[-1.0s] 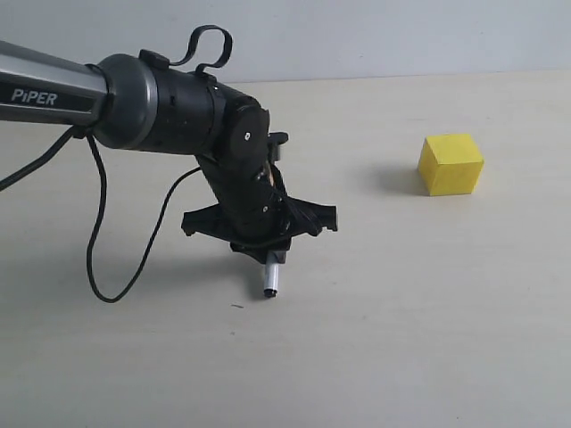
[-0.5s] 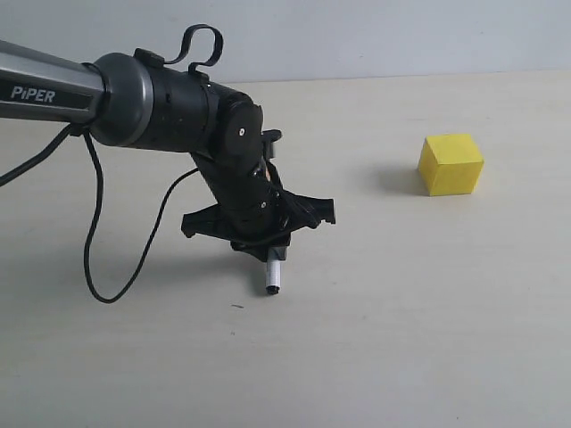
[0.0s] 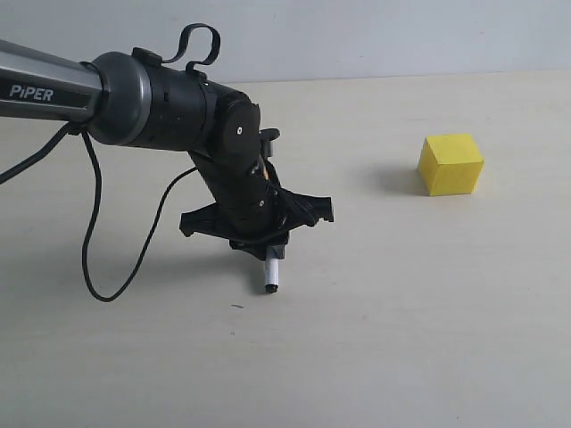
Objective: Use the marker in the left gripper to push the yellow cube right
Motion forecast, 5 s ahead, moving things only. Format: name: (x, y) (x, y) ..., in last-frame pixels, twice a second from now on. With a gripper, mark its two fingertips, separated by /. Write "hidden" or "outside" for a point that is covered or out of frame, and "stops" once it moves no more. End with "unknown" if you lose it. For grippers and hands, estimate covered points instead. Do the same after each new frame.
robot's left gripper: (268, 257)/(284, 256) (264, 257)/(288, 256) (257, 261)/(296, 258) (256, 250)/(297, 247) (281, 124)/(283, 124) (233, 108)/(235, 108) (175, 129)/(176, 129) outside outside outside outside

